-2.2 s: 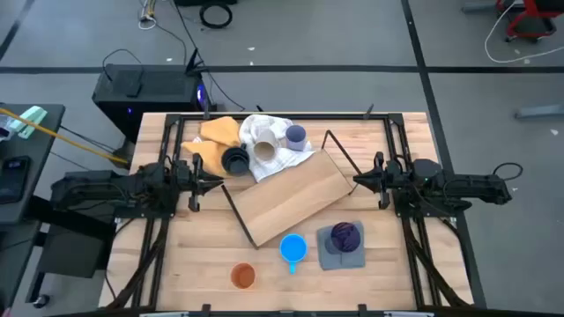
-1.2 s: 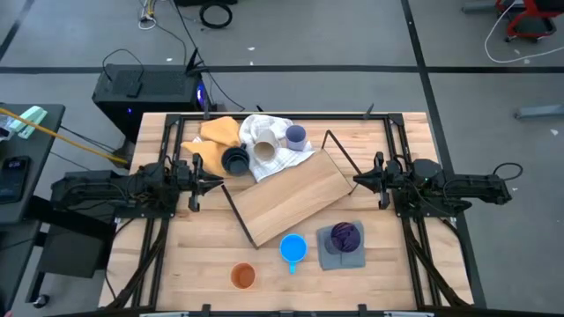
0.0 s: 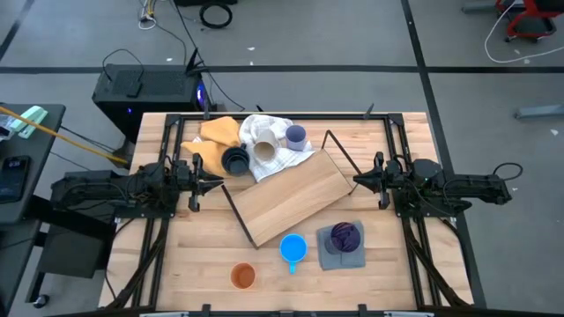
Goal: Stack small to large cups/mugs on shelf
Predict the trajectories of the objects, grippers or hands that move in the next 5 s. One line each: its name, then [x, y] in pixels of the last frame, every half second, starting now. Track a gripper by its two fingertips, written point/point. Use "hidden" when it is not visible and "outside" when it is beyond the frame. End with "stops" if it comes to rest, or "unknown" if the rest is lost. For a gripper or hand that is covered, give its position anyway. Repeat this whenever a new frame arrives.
robot's left gripper: [224, 179]/[224, 182] [224, 179]/[224, 182] [224, 179]/[224, 182] [224, 179]/[224, 182] [224, 179]/[224, 182] [224, 179]/[224, 182] [224, 179]/[224, 182] [224, 179]/[224, 182] [224, 179]/[224, 182] [224, 178]/[224, 182] [210, 164]/[209, 167]
robot's right gripper: [353, 179]/[353, 177] [353, 179]/[353, 177] [353, 179]/[353, 177] [353, 179]/[353, 177] [353, 179]/[353, 177] [353, 179]/[353, 177] [353, 179]/[353, 177] [353, 178]/[353, 176] [378, 155]/[377, 153] [368, 114]/[369, 112] [366, 84]/[366, 82]

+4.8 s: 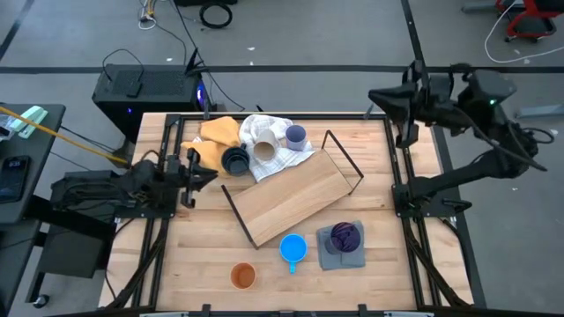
robot's left gripper: [218, 172]/[218, 174] [198, 153]/[198, 157] [215, 129]/[214, 134] [240, 99]/[241, 106] [252, 101]/[253, 107] [251, 103]/[252, 109] [251, 113]/[252, 119] [251, 117]/[251, 124] stops
robot's right gripper: [367, 95]/[367, 92] [358, 84]/[358, 82] [347, 73]/[347, 70] [335, 39]/[336, 37] [321, 40]/[322, 38] [290, 63]/[290, 61] [309, 43]/[309, 42] [316, 40]/[317, 39] [312, 50]/[313, 49] [309, 78]/[309, 78] [301, 105]/[304, 101]

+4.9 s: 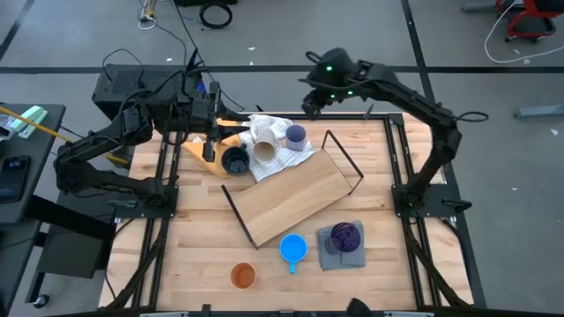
robot's right gripper: [304, 101]/[306, 98] [296, 114]/[299, 109] [296, 119]/[299, 115] [295, 119]/[299, 116] [296, 118]/[301, 115] [299, 114]/[305, 110] [300, 113]/[306, 110] [301, 113]/[307, 111] [302, 125]/[308, 122] [298, 129]/[304, 126] [294, 135]/[299, 132]

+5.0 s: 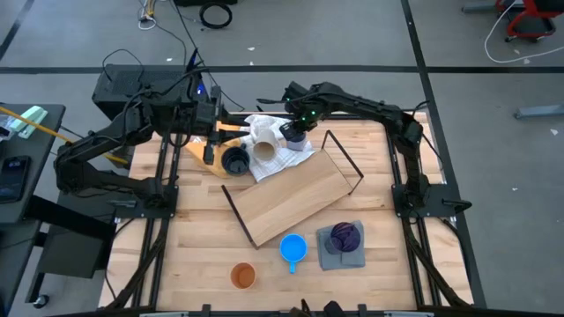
lavender cup: [296, 138] [296, 138] [296, 138] [296, 138] [296, 138] [294, 134] [292, 130] [300, 131] [298, 142] [302, 156] [308, 160]
robot's right gripper: [294, 135]/[299, 132] [295, 124]/[300, 120] [298, 126]/[306, 121] [296, 132]/[304, 127] [296, 132]/[303, 128] [299, 130]/[299, 130] [298, 122]/[298, 122] [308, 113]/[308, 113] [303, 131]/[303, 131] [308, 145]/[308, 145] [310, 142]/[310, 142]

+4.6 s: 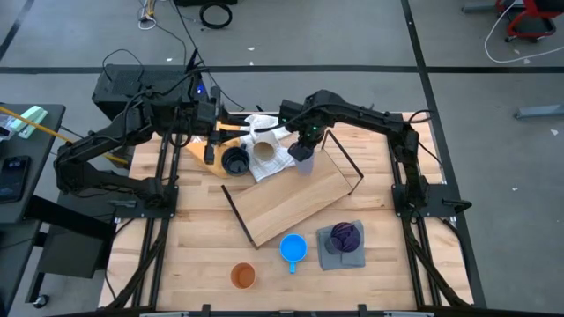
lavender cup: [303, 159] [310, 160] [316, 161] [318, 158] [312, 153] stops
robot's right gripper: [309, 145]/[309, 145] [310, 140]/[311, 140] [324, 148]/[324, 148] [326, 145]/[326, 145] [321, 141]/[321, 141] [322, 148]/[322, 148] [320, 148]/[320, 148] [319, 149]/[322, 147] [318, 151]/[324, 147] [318, 147]/[324, 144] [314, 131]/[319, 128]

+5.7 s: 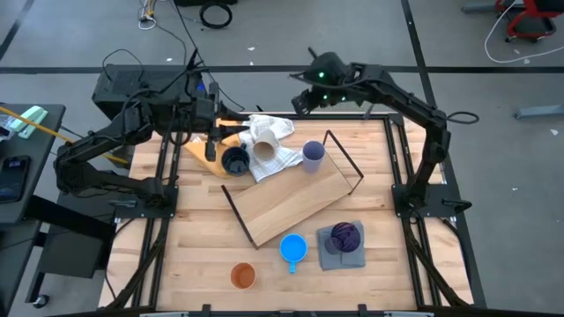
robot's left gripper: [251, 120]/[250, 127] [265, 119]/[266, 126] [267, 141]/[267, 150] [264, 136]/[266, 149] [267, 138]/[269, 151] [266, 138]/[268, 151] [260, 129]/[263, 142] [267, 132]/[269, 145] [267, 137]/[268, 150] [266, 137]/[267, 148] [267, 142]/[267, 142]
robot's right gripper: [300, 100]/[305, 97] [335, 47]/[340, 45] [345, 50]/[351, 48] [341, 63]/[346, 60] [343, 64]/[348, 61] [344, 67]/[349, 63] [346, 75]/[351, 71] stops

